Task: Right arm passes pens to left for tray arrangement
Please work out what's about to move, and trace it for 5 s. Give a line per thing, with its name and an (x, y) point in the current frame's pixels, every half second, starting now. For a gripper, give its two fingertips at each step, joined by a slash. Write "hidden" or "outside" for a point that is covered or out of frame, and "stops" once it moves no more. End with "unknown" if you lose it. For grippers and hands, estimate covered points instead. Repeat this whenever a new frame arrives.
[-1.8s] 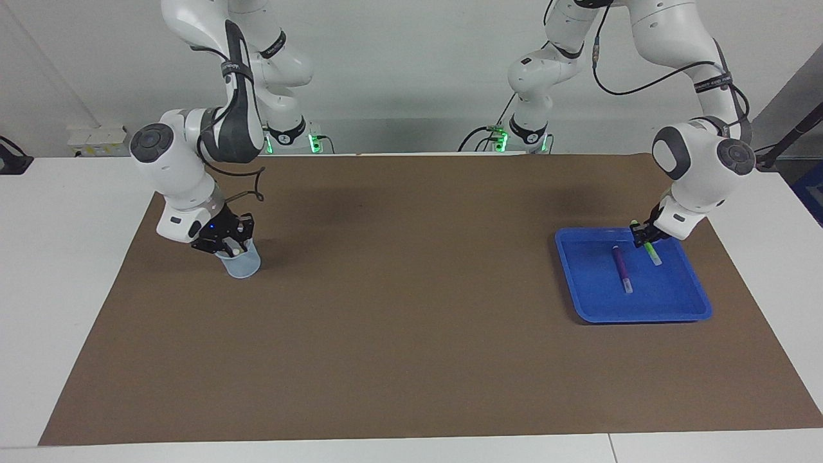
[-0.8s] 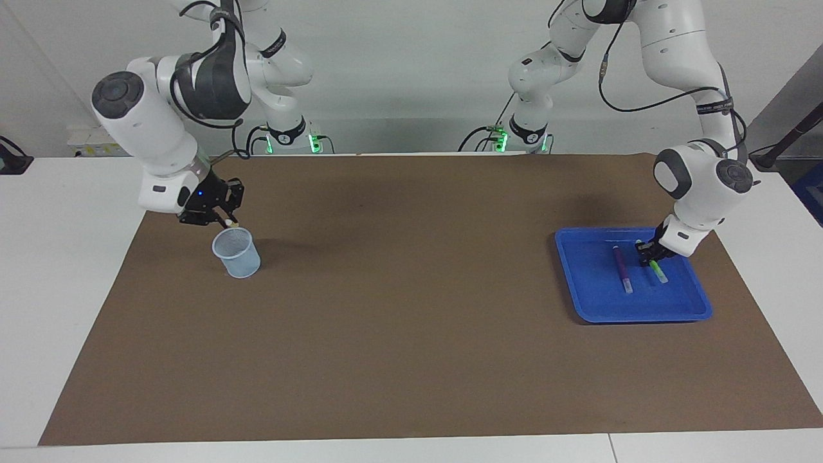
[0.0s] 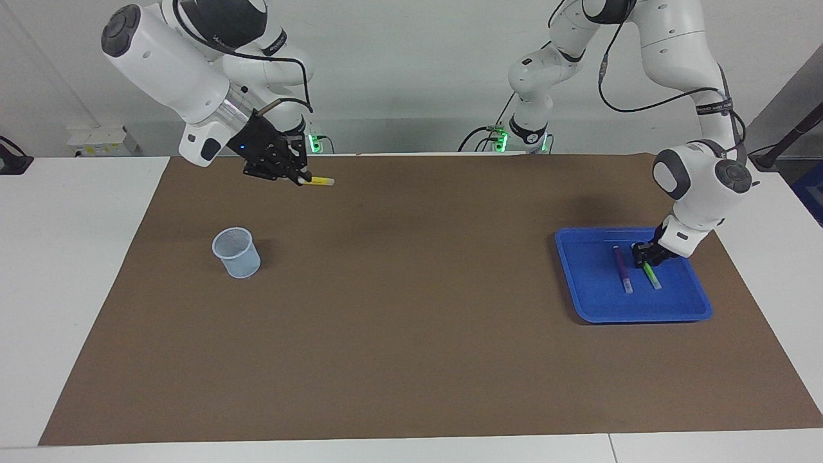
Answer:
yellow pen: (314, 180) (381, 200) (443, 188) (470, 161) (467, 165) (442, 176) stops
robot's left gripper: (638, 264)/(656, 262) (626, 258)/(658, 252) (604, 246)/(626, 229) (584, 224)/(593, 200) (559, 197)/(555, 168) (526, 191)/(513, 162) (493, 187)/(479, 158) (477, 182)/(462, 155) (461, 180)/(444, 155) (460, 186)/(441, 162) (453, 191)/(434, 167)
robot's right gripper: (322, 179)/(328, 177) (352, 199)/(355, 199) (422, 178)/(422, 178) (444, 156)/(445, 156) (435, 164)/(436, 164) (422, 171)/(424, 171) (415, 174)/(417, 174) stops

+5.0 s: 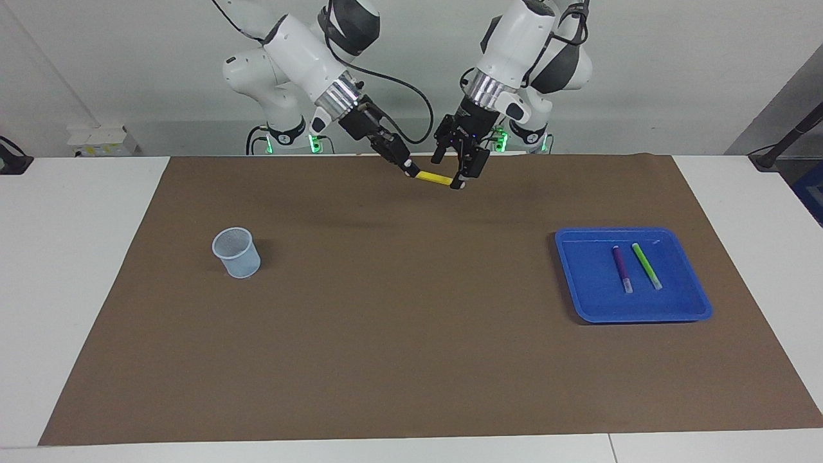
yellow pen: (436, 177) (436, 179) (435, 178) (432, 176) (426, 177) (426, 177) (426, 177) (431, 180) (447, 186) (461, 191) (470, 194)
robot's left gripper: (453, 190)/(434, 167) (449, 196)/(431, 175) (439, 192)/(435, 187) (436, 190)/(435, 188) (431, 187)/(430, 185) (431, 187)/(430, 185) (431, 187)/(430, 185) (436, 189)/(434, 187) (452, 196)/(451, 193) (468, 202)/(466, 199) (475, 204)/(474, 201)
robot's right gripper: (414, 174)/(417, 174) (414, 174)/(416, 175) (413, 175)/(416, 175) (413, 174)/(416, 174) (405, 174)/(414, 175) (396, 172)/(412, 173) (366, 177)/(390, 175) (310, 186)/(343, 177) (253, 186)/(291, 176) (228, 185)/(267, 173) (215, 185)/(254, 172)

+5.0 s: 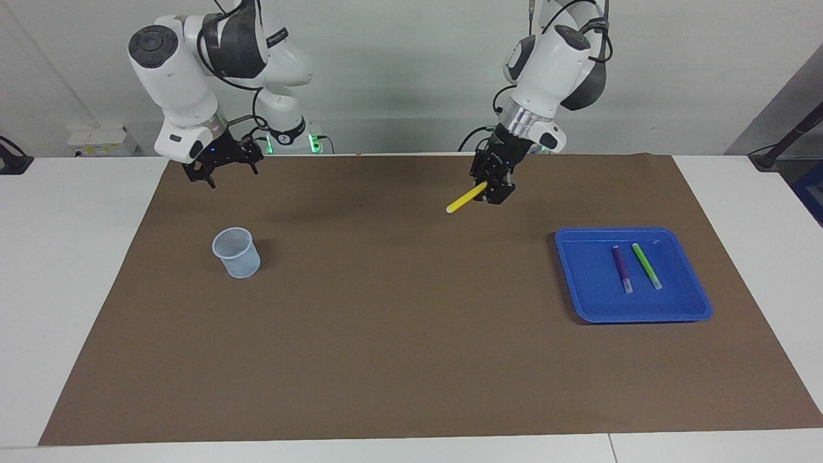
yellow pen: (471, 194) (489, 198) (503, 197) (516, 196) (537, 193) (552, 190) (577, 184) (582, 182) (583, 183) (584, 185) (586, 192)
robot's left gripper: (476, 204)/(474, 201) (495, 207)/(493, 205) (509, 206)/(507, 204) (525, 205)/(523, 202) (543, 203)/(542, 200) (564, 198)/(563, 195) (580, 194)/(579, 191) (588, 192)/(588, 190) (587, 193)/(587, 191) (589, 198)/(590, 196) (590, 203)/(591, 201)
robot's right gripper: (215, 185)/(254, 172) (204, 179)/(247, 166) (206, 178)/(249, 165) (203, 177)/(246, 164) (203, 177)/(246, 164) (197, 176)/(242, 167) (189, 188)/(234, 179) (187, 186)/(232, 178) (186, 186)/(231, 178) (186, 186)/(231, 177) (182, 179)/(228, 171)

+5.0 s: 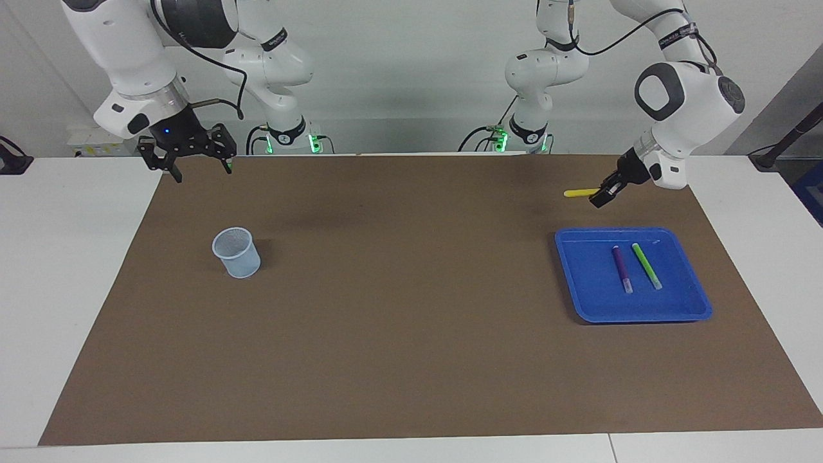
yellow pen: (586, 193) (588, 197) (590, 209) (592, 216) (591, 224) (586, 238) (587, 243) (588, 251) (589, 256) (589, 260) (586, 266)
robot's left gripper: (590, 203)/(592, 201) (596, 211)/(598, 210) (594, 220)/(596, 219) (598, 225)/(600, 224) (591, 237)/(593, 236) (586, 251)/(589, 250) (586, 260)/(589, 259) (588, 265)/(591, 264) (589, 269)/(592, 268) (590, 275)/(593, 273) (580, 279)/(605, 269)

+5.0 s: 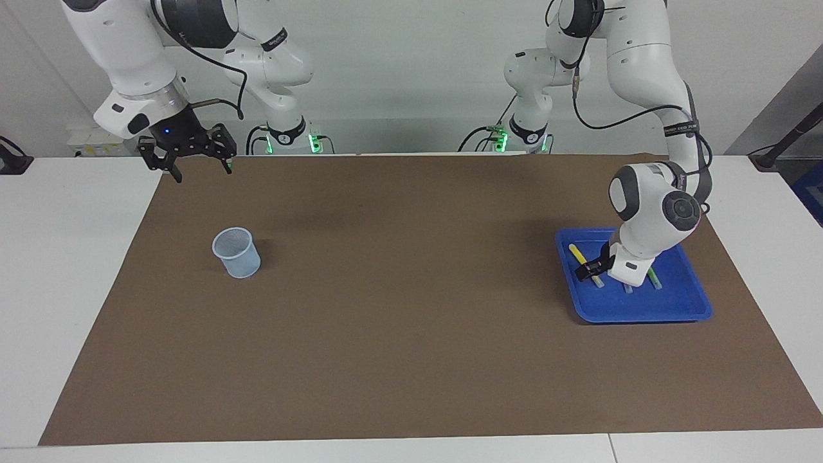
robot's left gripper: (581, 279)/(604, 270) (580, 279)/(608, 268) (592, 276)/(622, 264) (608, 255)/(640, 242) (618, 232)/(652, 219) (613, 204)/(649, 192) (621, 177)/(658, 166) (617, 189)/(654, 178) (607, 192)/(642, 183) (611, 188)/(647, 179) (619, 175)/(657, 167)

